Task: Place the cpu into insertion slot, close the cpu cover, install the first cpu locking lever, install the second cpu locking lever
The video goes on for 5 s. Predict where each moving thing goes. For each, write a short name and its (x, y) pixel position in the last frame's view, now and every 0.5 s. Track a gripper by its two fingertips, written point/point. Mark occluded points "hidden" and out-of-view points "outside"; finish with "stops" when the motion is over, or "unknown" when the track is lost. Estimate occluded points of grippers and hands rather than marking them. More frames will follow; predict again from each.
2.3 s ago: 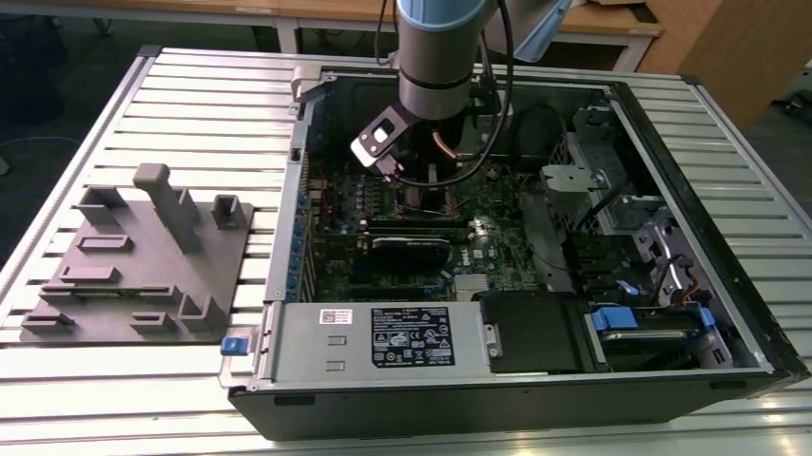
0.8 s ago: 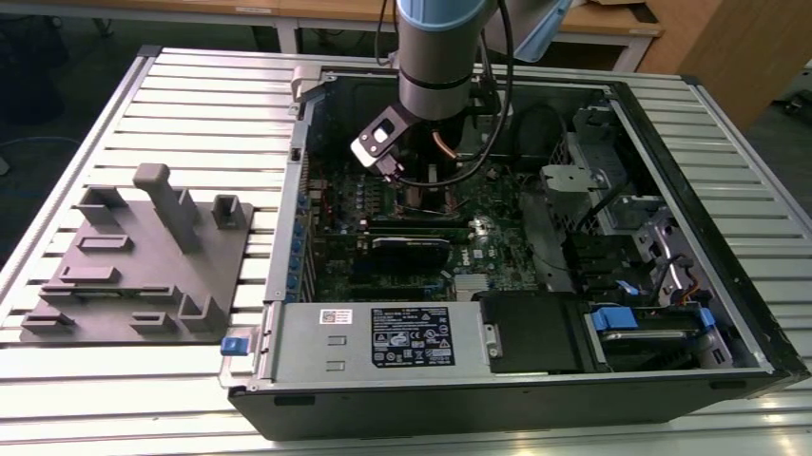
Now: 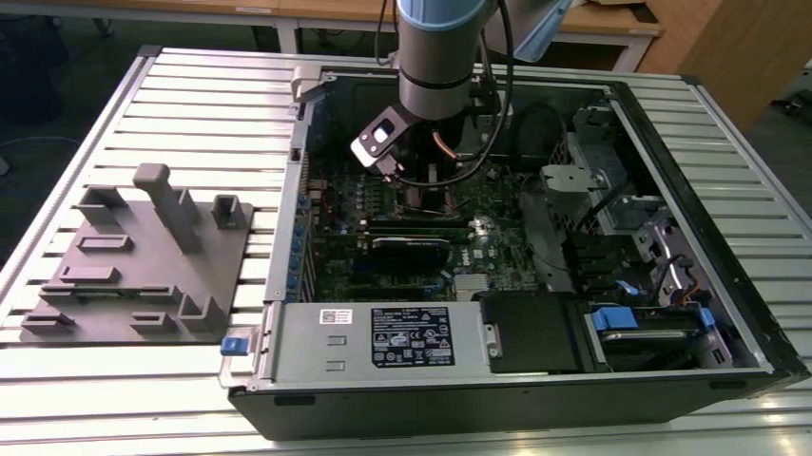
gripper: (426, 220)/(424, 192) (426, 218)/(424, 191) (425, 217)/(423, 189) (425, 216)/(423, 189) (424, 212)/(423, 193) (423, 206)/(423, 199) stops

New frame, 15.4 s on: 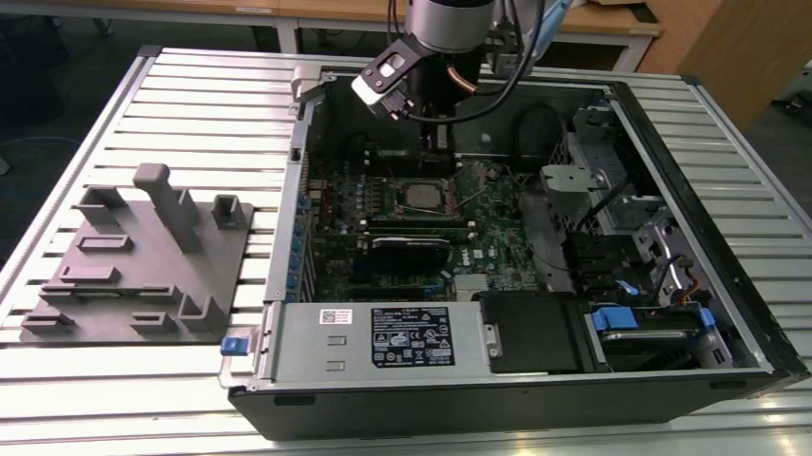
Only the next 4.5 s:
gripper: (428, 180)/(428, 180) (429, 180)/(429, 180) (431, 180)/(431, 180) (432, 180)/(432, 180) (433, 180)/(433, 180) (434, 180)/(434, 180) (436, 180)/(436, 180) (442, 180)/(442, 180) stops

